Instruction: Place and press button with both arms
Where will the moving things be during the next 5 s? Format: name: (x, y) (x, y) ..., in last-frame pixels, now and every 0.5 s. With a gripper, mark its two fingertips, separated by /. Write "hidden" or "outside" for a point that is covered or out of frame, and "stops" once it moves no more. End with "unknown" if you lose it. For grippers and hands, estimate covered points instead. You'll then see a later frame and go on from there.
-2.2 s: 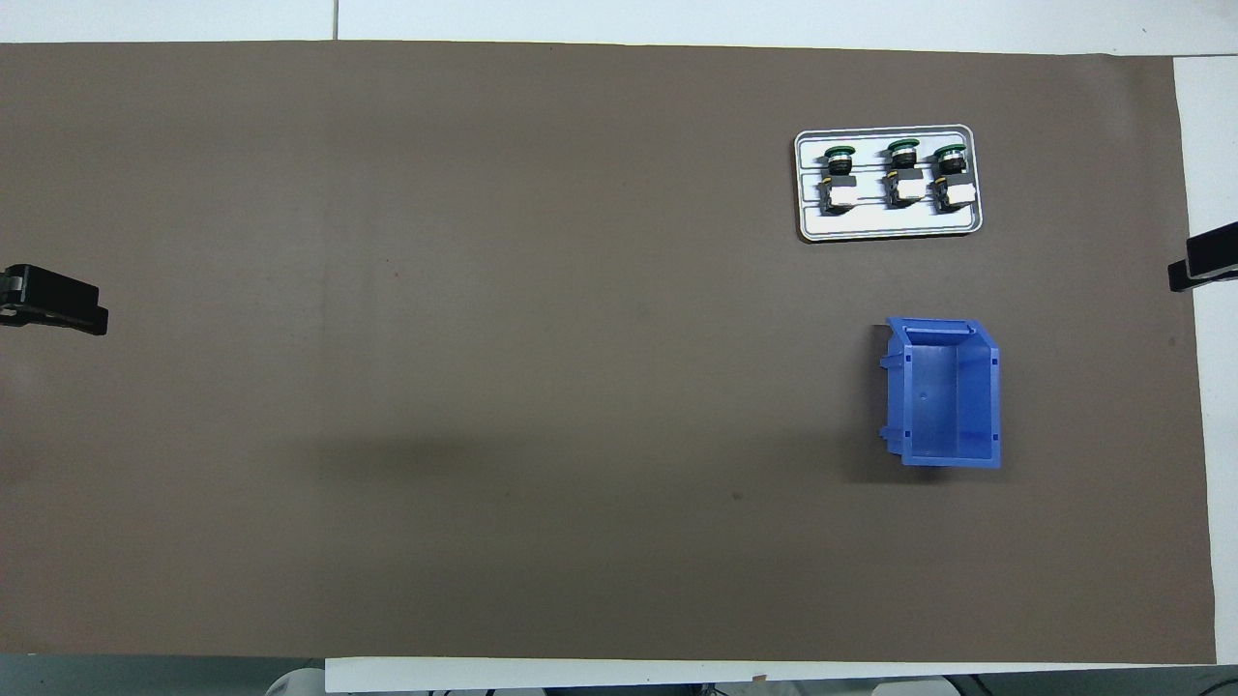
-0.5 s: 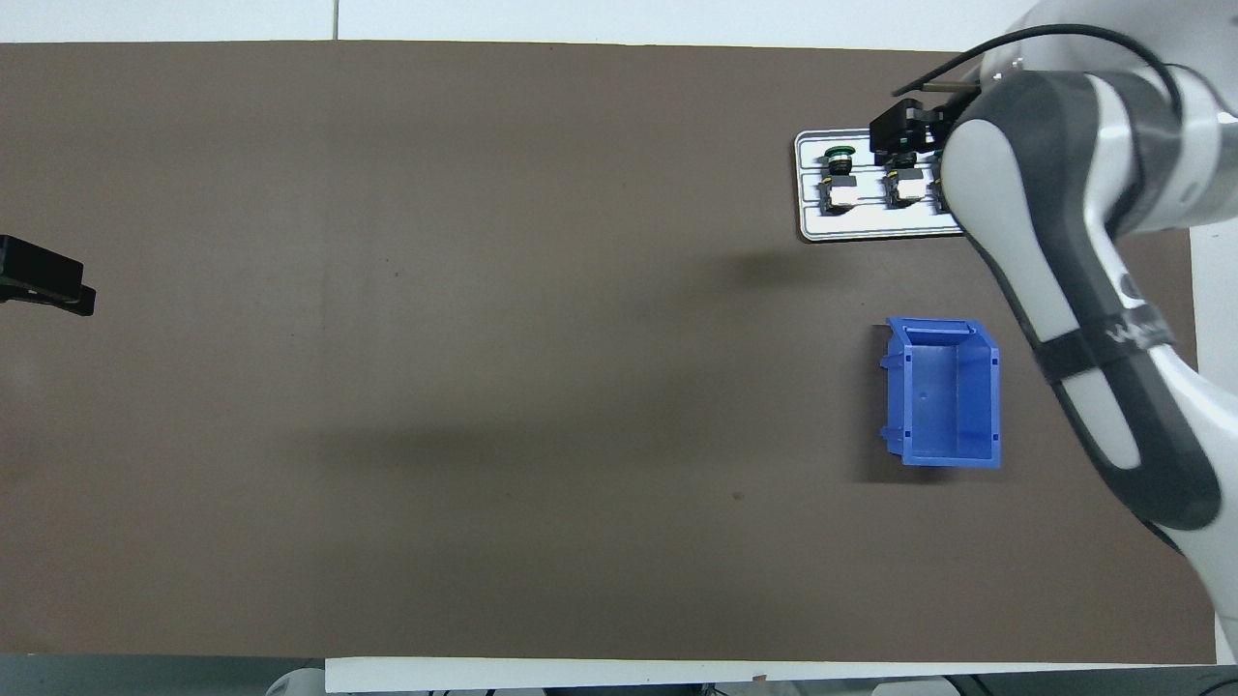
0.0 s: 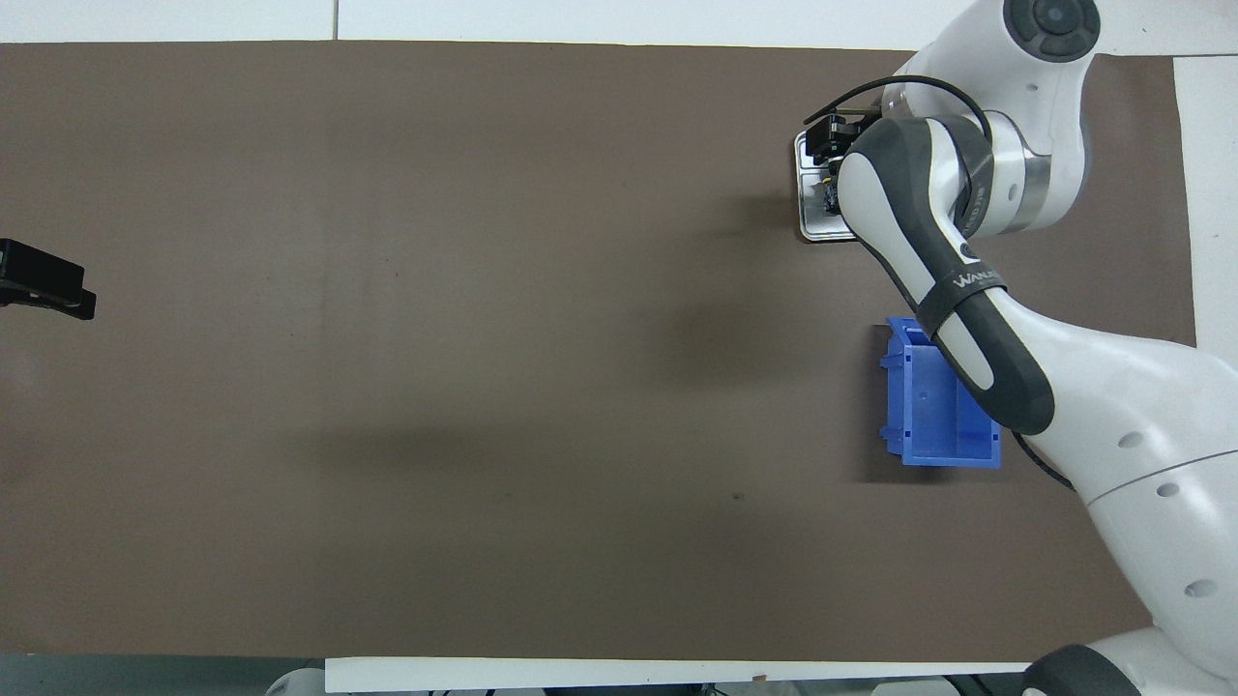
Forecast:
green push button: (838, 180) hidden hidden hidden hidden hidden hidden hidden hidden (586, 317) (586, 317)
robot's left gripper: (78, 306)/outside (79, 306)/outside (81, 307)/outside (82, 307)/outside (82, 307)/outside (82, 307)/outside (80, 307)/outside (80, 307)/outside (79, 307)/outside (78, 305)/outside (105, 295)/outside
robot's right gripper: (888, 163)/(818, 160) (868, 187)/(806, 189) (860, 194)/(817, 197) (859, 189)/(829, 190) (714, 246)/(684, 234) (612, 304)/(594, 277) (601, 324)/(594, 293) (578, 332)/(574, 303) (577, 342)/(570, 297) (633, 302)/(610, 230) (872, 259)/(806, 191)

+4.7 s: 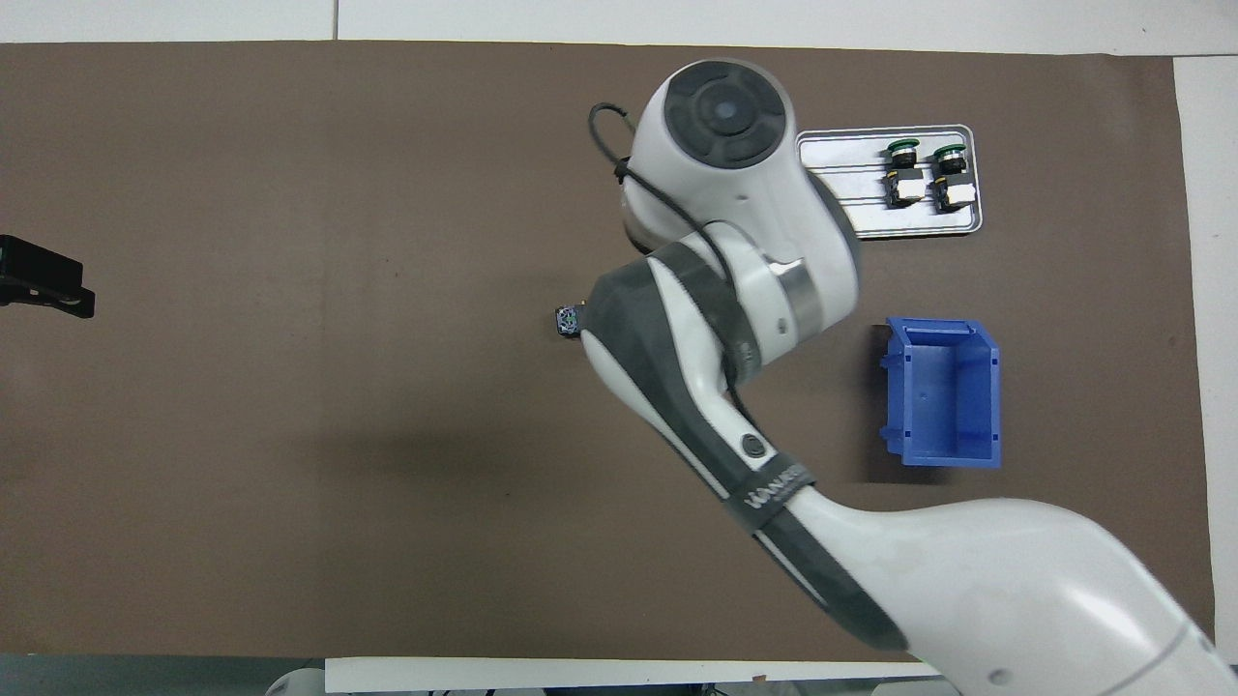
robot's left gripper: (78, 303)/outside (151, 297)/(44, 340) (273, 304)/(188, 366) (388, 286)/(334, 360) (500, 284)/(476, 360) (556, 277)/(546, 348) (581, 284)/(576, 352) (589, 287)/(588, 353) (595, 296)/(594, 351) (596, 311)/(596, 335) (593, 298)/(593, 321)
robot's right gripper: (717, 272)/(682, 196) (970, 259)/(889, 200) (1225, 270)/(1116, 235) outside/(1172, 261) outside/(1164, 290) outside/(1172, 301) outside/(1166, 304) stops

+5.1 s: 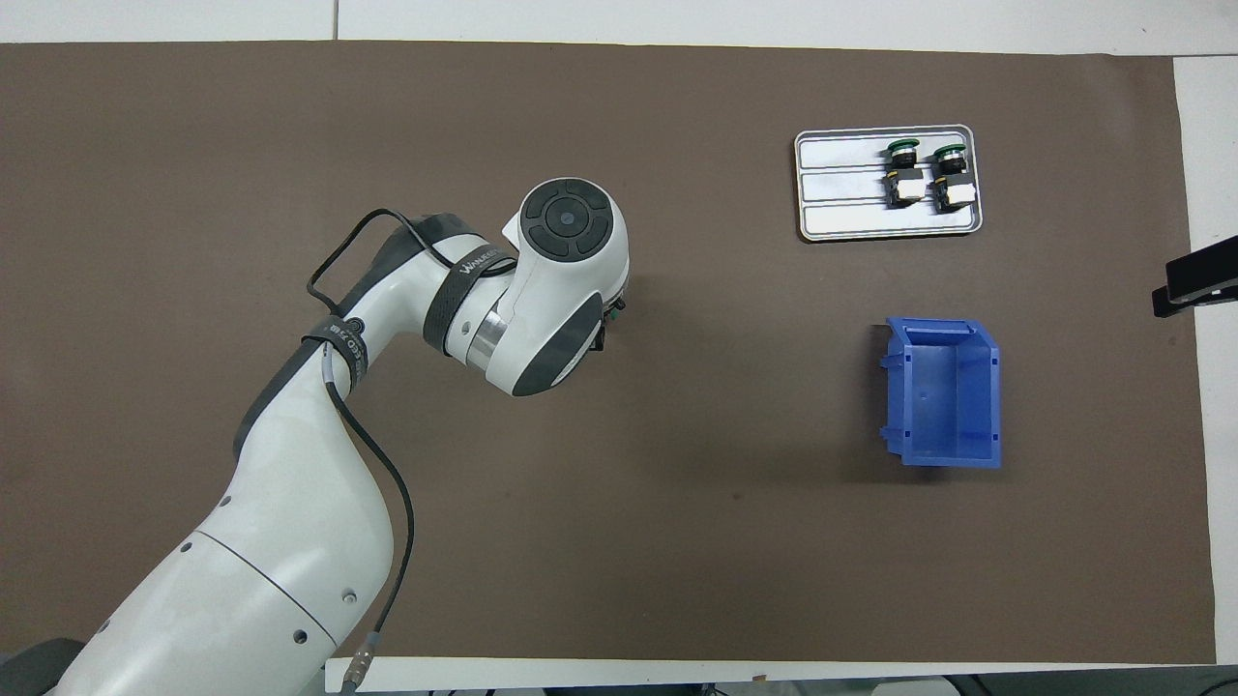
green push button: hidden (544, 271) (511, 282) (520, 277) (501, 274) (476, 287) (463, 283) (463, 283) (476, 292) (490, 297) (499, 302)
robot's left gripper: (593, 293)/(593, 317) (553, 259)/(553, 284) (506, 268)/(505, 293) (523, 262)/(523, 288) (506, 256)/(509, 282) (478, 279)/(477, 304) (459, 262)/(460, 286) (470, 267)/(472, 291) (483, 274)/(487, 298) (493, 279)/(496, 303) (504, 285)/(507, 309)

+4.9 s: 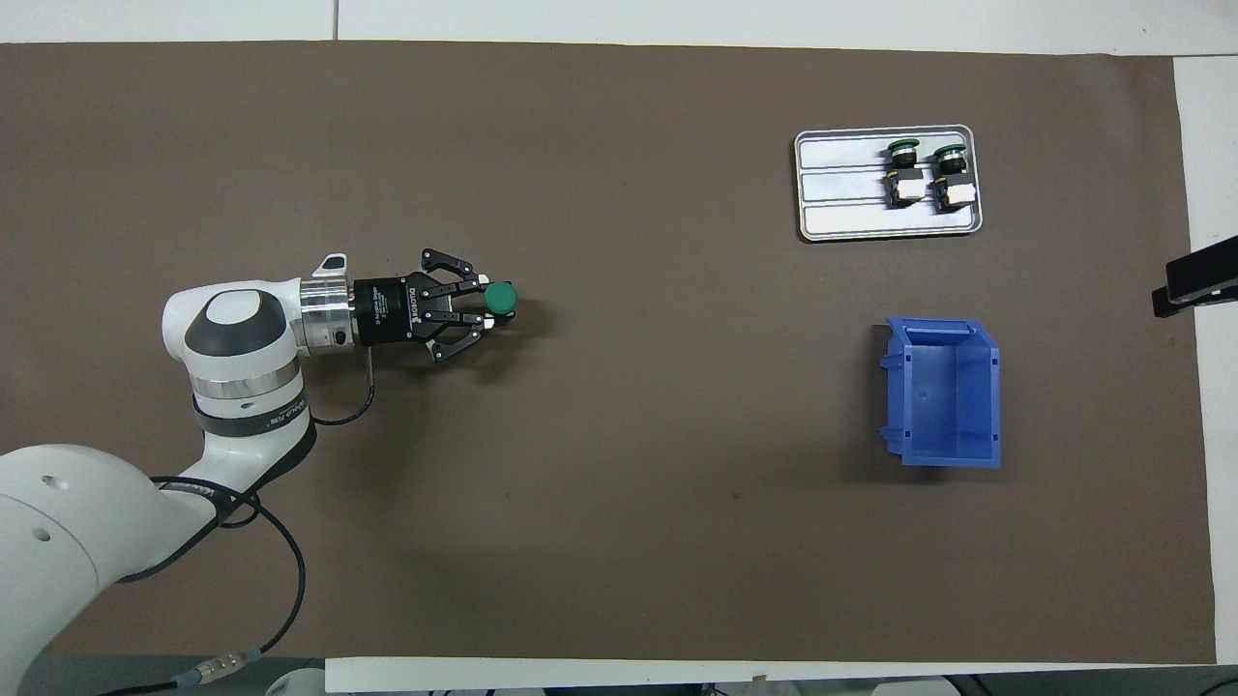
robot's left gripper: (504, 285)/(507, 308) (502, 287)/(505, 310) (497, 282)/(502, 313) (479, 258)/(490, 327) (476, 254)/(485, 325) (461, 264)/(459, 339) (452, 279)/(425, 349) (454, 260)/(418, 327) (467, 295)/(443, 317) (477, 288)/(475, 289) (485, 287)/(485, 288)

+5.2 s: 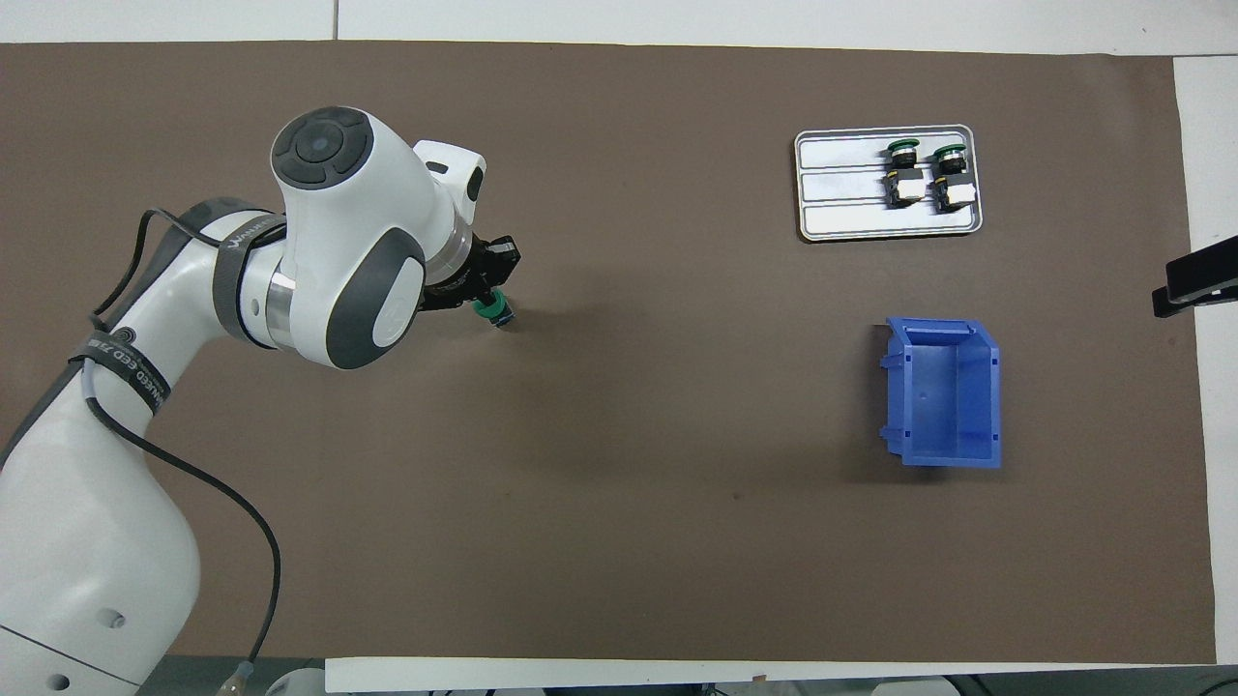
robot's left gripper: (485, 293)/(484, 294) (486, 295)/(485, 295) (486, 295)/(484, 296) (476, 279)/(449, 294) (384, 262)/(310, 300) (220, 280)/(126, 307) (124, 302)/(15, 324) (106, 308)/outside (102, 291)/outside stops
robot's right gripper: outside/(1163, 304) outside/(1163, 304) outside/(1163, 304) outside/(1161, 313) (1048, 274)/(947, 288) (685, 260)/(589, 270) (514, 264)/(433, 283) (522, 273)/(457, 303) (532, 287)/(471, 315) (509, 301)/(486, 312) (570, 243)/(544, 252)

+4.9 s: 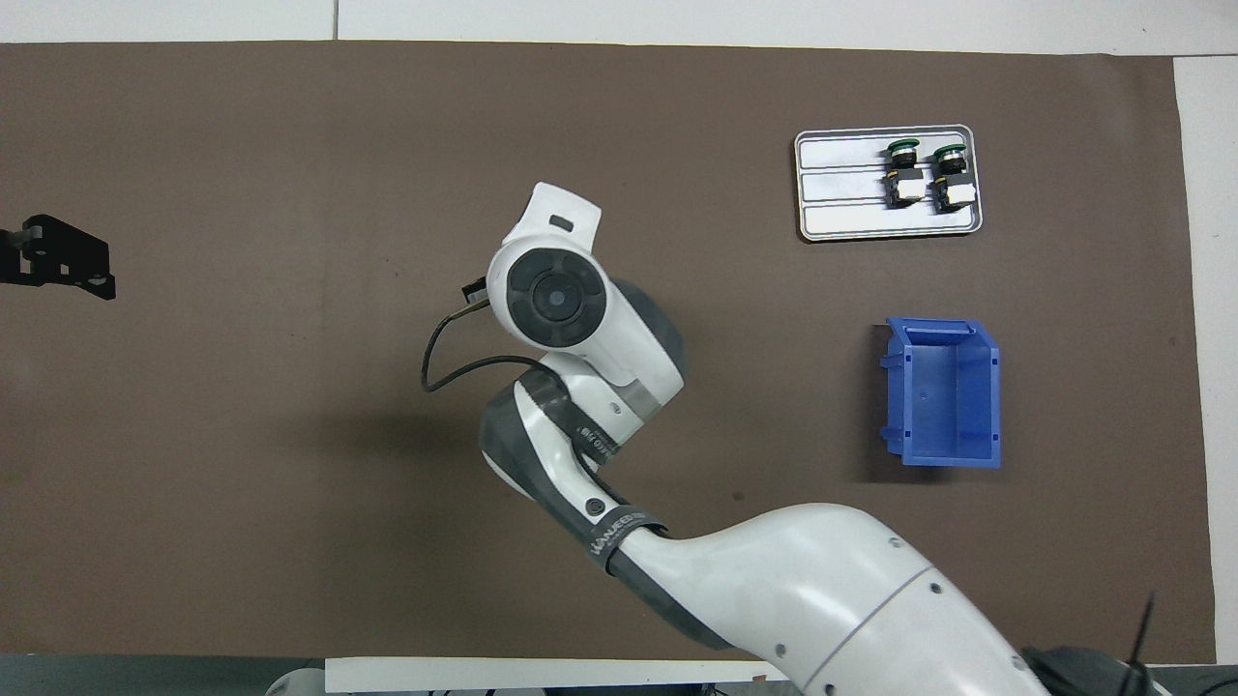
green push button: hidden (776, 276) (959, 336) (963, 340) (952, 340) (945, 343) (940, 347) stops
robot's left gripper: (99, 287)/outside (76, 288)/outside (83, 289)/outside (91, 290)/outside (104, 290)/outside (102, 290)/outside (108, 295)/outside (117, 292)/(8, 304) stops
robot's right gripper: (533, 269)/(508, 279) (774, 278)/(745, 286) (971, 354)/(942, 358) (979, 363)/(952, 367) (963, 354)/(936, 357) (954, 353)/(928, 356) (963, 352)/(921, 357) (989, 347)/(928, 354) (1040, 342)/(958, 351) (1216, 324)/(1106, 328) (1236, 297)/(1126, 299)

